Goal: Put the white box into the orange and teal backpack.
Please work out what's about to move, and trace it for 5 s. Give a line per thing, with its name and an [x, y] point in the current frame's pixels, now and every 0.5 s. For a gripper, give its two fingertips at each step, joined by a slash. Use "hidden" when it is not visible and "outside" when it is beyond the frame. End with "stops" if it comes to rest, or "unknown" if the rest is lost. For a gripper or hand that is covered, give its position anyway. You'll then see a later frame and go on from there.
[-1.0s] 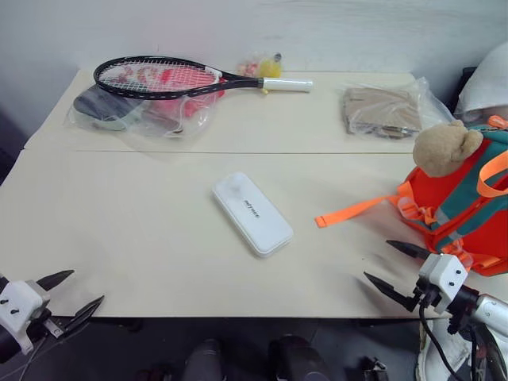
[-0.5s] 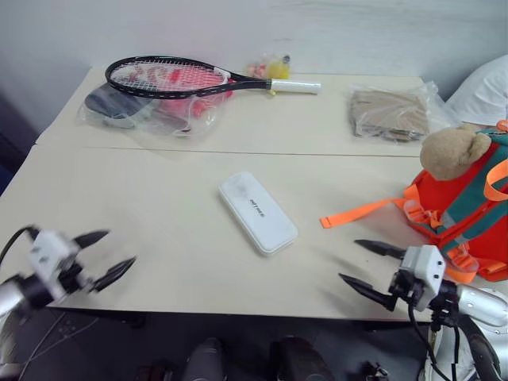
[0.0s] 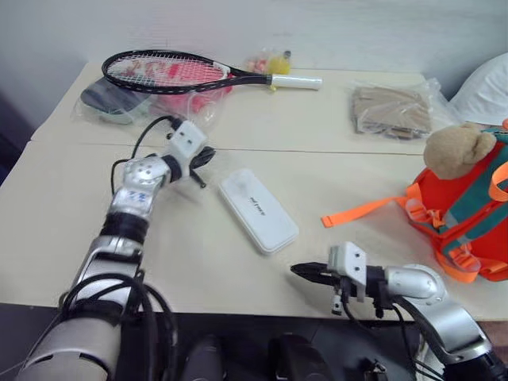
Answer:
white box: [258, 212] [265, 217] [273, 223] [273, 226] [273, 226] [264, 225] [259, 221] [254, 255] [243, 227] [202, 188] [160, 167]
orange and teal backpack: [479, 202] [479, 202] [479, 202] [479, 202] [479, 202] [479, 202] [479, 202] [479, 202] [472, 193] [427, 178] [343, 173]
beige plush bear keychain: [457, 151] [457, 151] [457, 151] [457, 151] [457, 151] [457, 151] [457, 151] [457, 151] [442, 143] [385, 144] [303, 174]
left gripper: [214, 149]/[216, 152] [223, 179]/[226, 182] [225, 212]/[227, 216] [214, 229]/[217, 231] [224, 228]/[233, 221] [242, 225]/[253, 219] [235, 225]/[240, 220] [230, 256]/[235, 259] [218, 236]/[223, 236] [180, 204]/[183, 202] [142, 190]/[144, 186]
right gripper: [291, 267]/[291, 270] [302, 250]/[301, 253] [319, 233]/[319, 237] [322, 226]/[322, 229] [320, 220]/[320, 224] [312, 219]/[311, 222] [348, 223]/[342, 232] [475, 268]/[478, 275] [429, 200]/[423, 199] [372, 178]/[366, 181] [331, 202]/[325, 205]

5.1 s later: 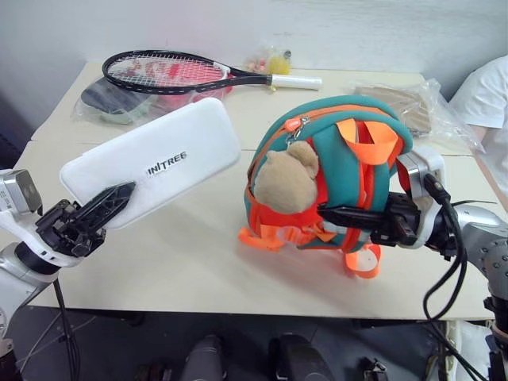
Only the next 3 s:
white box: [152, 163] [215, 161] [294, 152] hidden hidden hidden hidden
orange and teal backpack: [326, 172] [330, 176] [335, 174] [340, 173] [333, 167] [332, 168] [324, 170]
beige plush bear keychain: [287, 179] [273, 178] [271, 165] [277, 174] [275, 170] [266, 166] [214, 170]
left gripper: [134, 187]/[136, 183] [195, 179]/[198, 177] [268, 164]/[271, 167] [295, 163]/[297, 173] [242, 168]/[245, 204] [255, 146]/[267, 188] [206, 164]/[214, 178]
right gripper: [323, 206]/[317, 210] [313, 214]/[307, 219] [314, 217]/[308, 221] [312, 214]/[307, 218] [309, 201]/[304, 205] stops

